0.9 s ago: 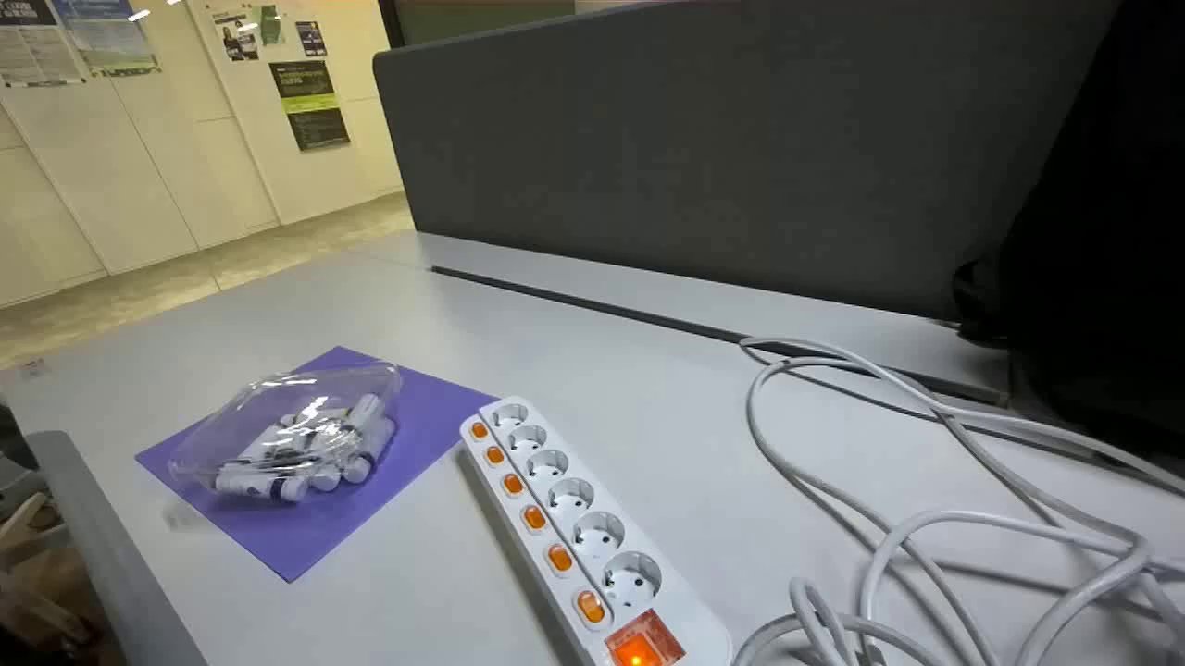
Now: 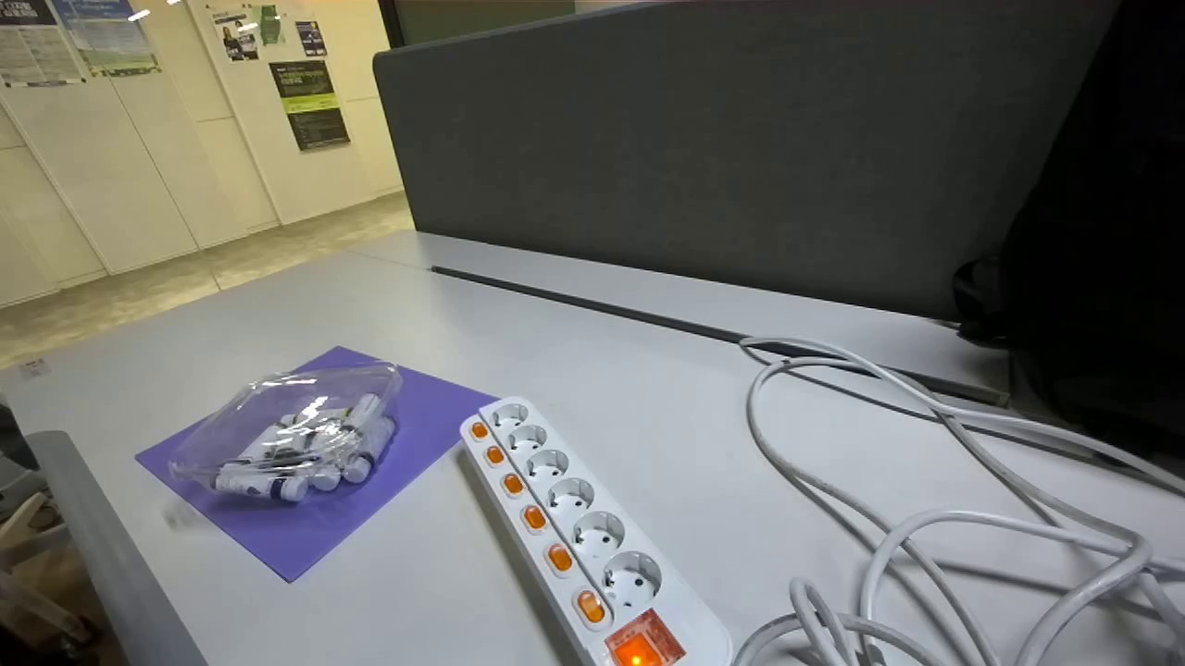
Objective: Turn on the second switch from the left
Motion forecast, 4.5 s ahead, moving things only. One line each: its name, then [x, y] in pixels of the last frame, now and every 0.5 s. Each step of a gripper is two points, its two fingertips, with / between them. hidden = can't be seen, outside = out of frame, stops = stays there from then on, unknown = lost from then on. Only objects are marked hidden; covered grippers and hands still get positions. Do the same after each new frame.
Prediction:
black robot gripper: outside outside [317, 202]/[352, 192] [398, 264]/[414, 258] [453, 314]/[468, 308] [466, 342]/[479, 334] [478, 407]/[491, 399] [479, 445]/[492, 437] stops

